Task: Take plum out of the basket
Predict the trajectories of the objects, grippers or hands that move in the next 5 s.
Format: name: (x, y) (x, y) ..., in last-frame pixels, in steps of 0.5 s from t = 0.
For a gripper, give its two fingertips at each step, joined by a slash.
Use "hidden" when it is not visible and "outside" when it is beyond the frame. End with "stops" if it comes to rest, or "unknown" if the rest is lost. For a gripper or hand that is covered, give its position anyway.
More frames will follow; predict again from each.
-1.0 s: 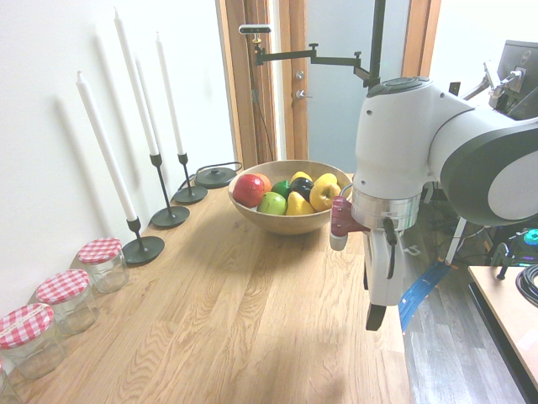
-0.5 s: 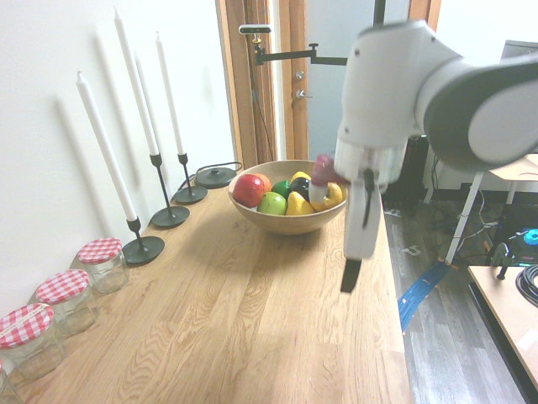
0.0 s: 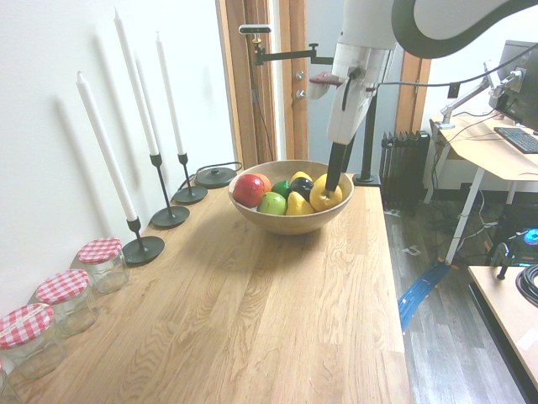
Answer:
dark plum: (302, 189) (302, 189) (302, 189) (302, 189) (302, 190) (305, 185) (305, 176) (281, 145) (266, 186) (254, 244) (246, 284)
gripper: (341, 169)/(332, 186) (334, 146)/(322, 157) (309, 160)/(295, 170) (314, 175)/(299, 185) (316, 187)/(303, 198) (319, 188)/(306, 199) (314, 181)/(306, 188) (289, 150)/(282, 157) (264, 199)/(258, 215) (258, 256)/(251, 274) (254, 293)/(246, 313)

